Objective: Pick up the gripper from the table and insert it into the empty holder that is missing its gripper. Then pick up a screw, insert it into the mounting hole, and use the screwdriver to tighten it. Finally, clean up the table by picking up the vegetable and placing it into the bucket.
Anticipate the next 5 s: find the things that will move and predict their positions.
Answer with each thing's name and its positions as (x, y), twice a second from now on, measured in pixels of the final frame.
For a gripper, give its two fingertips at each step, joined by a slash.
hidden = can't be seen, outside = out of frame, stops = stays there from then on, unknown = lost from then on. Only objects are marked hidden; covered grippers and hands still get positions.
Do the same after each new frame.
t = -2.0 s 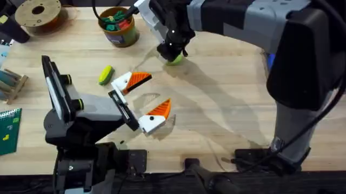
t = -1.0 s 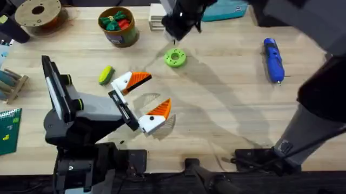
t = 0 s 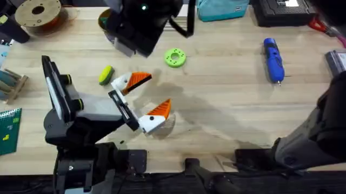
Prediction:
right gripper: (134, 51)/(136, 50) (129, 61)/(132, 61) (125, 72)/(128, 71) (123, 77)/(126, 76) (124, 79)/(126, 78) (124, 80)/(127, 79) stops

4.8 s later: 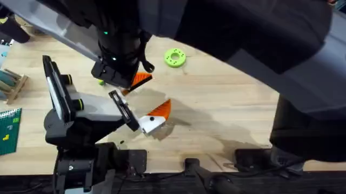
right gripper: (125, 81)/(128, 81) (125, 82)/(128, 81) (125, 81)/(128, 81) (124, 80)/(129, 76) (124, 79)/(130, 71) (126, 78)/(134, 66) (140, 76)/(148, 62) (161, 53)/(168, 37) (182, 29)/(189, 12) (194, 23)/(199, 6) (206, 17)/(209, 1)

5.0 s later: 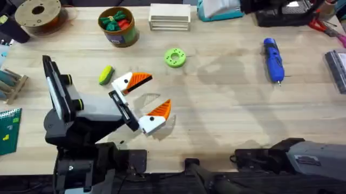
small black screw: (126, 81) (126, 81) (135, 93) stops
left gripper: (152, 77)/(170, 99) (152, 77)/(170, 99) (161, 86)/(162, 88) stops
right gripper: (206, 17)/(209, 1) (224, 29)/(227, 12) (267, 27)/(287, 6) (269, 48)/(309, 51) (270, 54)/(300, 56) (265, 46)/(294, 46) (262, 52)/(288, 52) (261, 55)/(285, 57) (258, 55)/(282, 56) (261, 55)/(281, 57) (267, 50)/(282, 53)

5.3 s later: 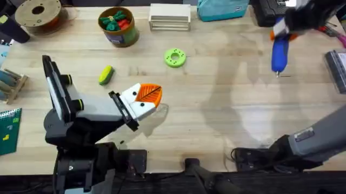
blue electric screwdriver: (280, 46) (294, 22) (321, 23) (271, 27) (220, 31) (182, 26) (153, 16) (118, 38) (111, 39) (105, 49) (103, 44)
right gripper: (271, 38)/(288, 40) (281, 2)/(301, 3) outside outside (187, 26)/(199, 5) (168, 17)/(181, 3) (136, 1)/(152, 0) (99, 32)/(115, 2) (94, 37)/(108, 6) (90, 52)/(103, 22) (88, 46)/(102, 14)

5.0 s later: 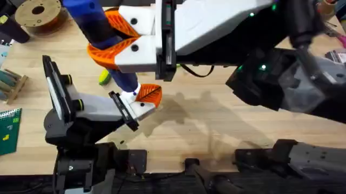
blue electric screwdriver: (103, 44) (103, 43) (103, 45) (102, 45) (107, 34) (163, 16) (226, 9) (233, 24) (229, 38) (227, 46) (227, 46)
right gripper: (88, 46)/(102, 14) (88, 45)/(102, 13) (88, 48)/(101, 18) (87, 47)/(100, 17) (88, 32)/(102, 6) (142, 8)/(154, 0) (210, 3)/(220, 0) (222, 26)/(228, 18) (218, 42)/(222, 32) (216, 54)/(219, 38) (218, 60)/(220, 33)

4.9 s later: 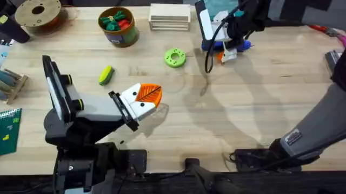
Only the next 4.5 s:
small black screw: (135, 93) (135, 93) (135, 93) (132, 89) (125, 81) hidden hidden hidden hidden hidden
left gripper: (161, 86)/(162, 88) (161, 86)/(162, 88) (161, 86)/(162, 88) (158, 84)/(164, 91) (151, 75)/(171, 99) (142, 62)/(155, 83) (133, 49)/(140, 66) (124, 41)/(126, 55) (116, 51)/(119, 66) (108, 62)/(112, 76)
right gripper: (218, 61)/(220, 34) (217, 56)/(220, 29) (222, 22)/(224, 0) (241, 12)/(244, 0) (245, 5)/(248, 0) (245, 8)/(248, 0) (244, 10)/(248, 0) stops

